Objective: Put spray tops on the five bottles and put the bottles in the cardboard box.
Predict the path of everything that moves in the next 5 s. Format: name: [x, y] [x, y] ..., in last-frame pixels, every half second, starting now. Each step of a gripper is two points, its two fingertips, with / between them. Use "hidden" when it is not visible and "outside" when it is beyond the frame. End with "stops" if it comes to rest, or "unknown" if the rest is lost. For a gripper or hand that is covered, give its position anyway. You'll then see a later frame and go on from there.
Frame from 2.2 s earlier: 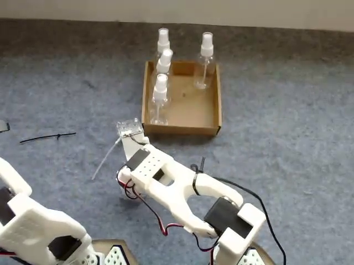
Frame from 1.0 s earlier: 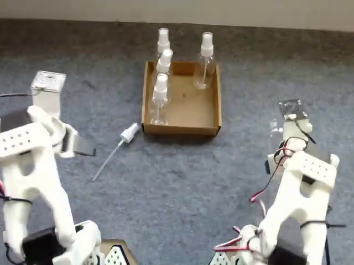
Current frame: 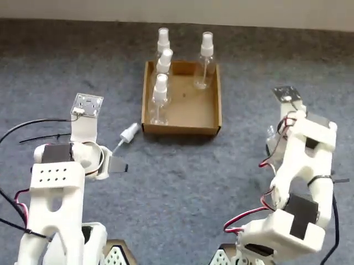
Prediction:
white spray top with dip tube: [121, 145] [121, 145] [121, 145] [121, 145] [121, 145] [121, 145] [114, 140] [105, 133] [96, 126] [105, 111] [116, 96]
clear plastic bottle: [277, 146] [269, 156] [268, 157] [268, 157] hidden [244, 163] [242, 163] [239, 163] [236, 163] [206, 157] [174, 152]
left gripper: [82, 166]/[127, 168] [82, 166]/[127, 168] [82, 166]/[127, 167] [78, 153]/[123, 155] [80, 128]/[120, 132] [106, 122]/[132, 134] [108, 119]/[127, 130] [103, 117]/[116, 125] [98, 114]/[105, 120] [102, 92]/[116, 97] [107, 67]/[129, 72]
right gripper: [267, 146]/[290, 152] [259, 149]/[282, 154] [257, 149]/[281, 155] [257, 145]/[282, 149] [252, 142]/[280, 143] [232, 160]/[260, 154] [225, 165]/[252, 157] [222, 166]/[249, 156] [219, 166]/[246, 156] [189, 158]/[215, 146] [158, 150]/[182, 135]

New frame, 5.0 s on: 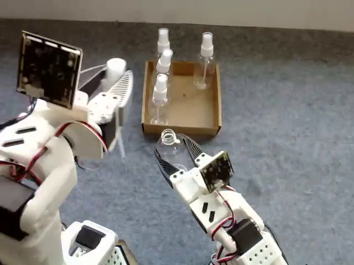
white spray top with dip tube: [117, 95] [152, 80] [173, 86] [175, 91] [174, 98] [173, 88] [182, 87] [185, 109] [183, 122] [180, 131] [179, 135]
clear plastic bottle: [172, 151] [173, 153] [173, 153] [176, 151] [180, 148] stops
left gripper: [107, 66]/[130, 71] [145, 50]/[168, 57] [170, 55]/[191, 63] [173, 61]/[193, 69] [171, 68]/[191, 78] [172, 57]/[192, 67] [182, 56]/[202, 65] [183, 85]/[201, 92] [172, 92]/[191, 100] [158, 93]/[180, 101] [157, 98]/[177, 107]
right gripper: [155, 150]/[180, 134] [156, 151]/[180, 135] [155, 152]/[179, 136] [159, 150]/[183, 134] [165, 146]/[188, 131] stops

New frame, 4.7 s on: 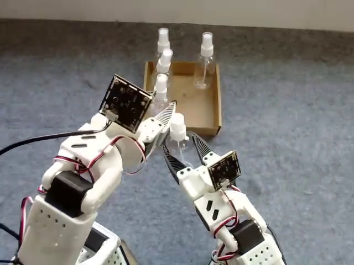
white spray top with dip tube: [179, 135] [179, 135] [179, 136] [186, 118] [197, 86] [208, 55] [207, 63] [206, 76] [204, 77] [207, 76] [207, 76]
clear plastic bottle: [180, 148] [180, 148] [180, 149] [187, 134] [197, 109] [207, 84] [206, 86] [205, 96] [202, 96] [205, 95] [206, 95]
left gripper: [153, 93]/[175, 102] [160, 98]/[180, 108] [165, 100]/[182, 111] [148, 106]/[162, 114] [118, 114]/[129, 117] [88, 121]/[95, 121] [87, 123]/[93, 123] [90, 125]/[96, 124] stops
right gripper: [164, 146]/[188, 131] [164, 146]/[188, 131] [164, 147]/[188, 132] [170, 129]/[196, 116] [179, 98]/[209, 89] [189, 67]/[223, 62] [191, 72]/[219, 68] [191, 83]/[216, 79] [190, 84]/[216, 83] [193, 83]/[218, 80] [194, 83]/[218, 80]

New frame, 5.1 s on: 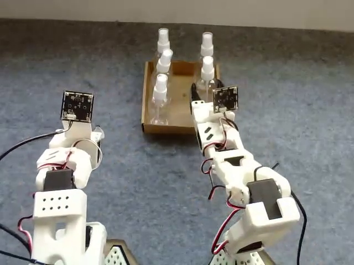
clear plastic bottle: [206, 95] [193, 97] [190, 98] [189, 99] stops
clear bottle with white spray top: [205, 63] [201, 56] [199, 55] [197, 56] stops
left gripper: [91, 126]/[97, 126] [91, 126]/[97, 126] [90, 125]/[96, 125] [88, 124]/[94, 123] [87, 122]/[93, 122] [87, 130]/[93, 130] [88, 140]/[95, 140] [91, 151]/[97, 150] [92, 157]/[98, 156] stops
right gripper: [194, 83]/[218, 79] [196, 83]/[225, 79] [208, 80]/[232, 77] [223, 77]/[240, 76] [238, 74]/[247, 74] [243, 98]/[249, 98] [244, 129]/[249, 130] [230, 130]/[236, 129] [207, 117]/[219, 115] [188, 99]/[208, 96] [190, 93]/[213, 93]

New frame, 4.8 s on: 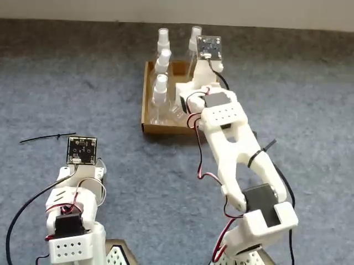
white spray top with dip tube: [204, 82] [204, 82] [204, 82] [204, 82] [204, 82] [204, 85] [204, 87] [202, 88] [199, 87] stops
clear plastic bottle: [188, 100] [187, 101] [187, 101] [188, 101] [189, 102] [192, 104] [196, 106] stops
clear bottle with white spray top: [194, 57] [194, 57] [194, 57] [193, 57] [192, 57] [191, 61] [190, 66] [188, 67] [185, 65] stops
right gripper: [188, 94]/[211, 93] [192, 93]/[215, 94] [188, 88]/[209, 90] [188, 88]/[209, 90] [188, 89]/[209, 90] [190, 90]/[211, 92] [193, 91]/[213, 93] [193, 92]/[213, 94] [193, 92]/[212, 95] [194, 93]/[212, 96] [197, 91]/[216, 95]

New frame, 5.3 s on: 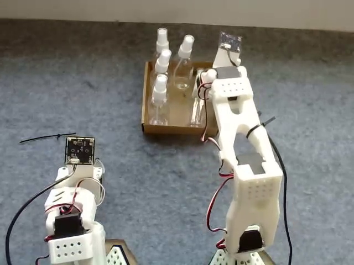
white spray top with dip tube: [200, 86] [198, 86] [195, 86] [194, 86] [202, 86] [203, 85] [204, 81] [211, 66] [231, 42] [244, 33] [241, 46]
clear plastic bottle: [199, 107] [196, 107] [193, 107] [192, 107] [202, 107] [201, 106] [201, 102] [206, 89] [221, 71] [237, 67] [243, 86]
right gripper: [199, 91]/[218, 95] [191, 92]/[212, 94] [183, 94]/[207, 94] [181, 100]/[206, 99] [190, 98]/[212, 98] [191, 98]/[212, 98] [192, 94]/[212, 95] [198, 82]/[218, 84] [213, 65]/[234, 70] [225, 63]/[251, 66] [227, 81]/[258, 78]

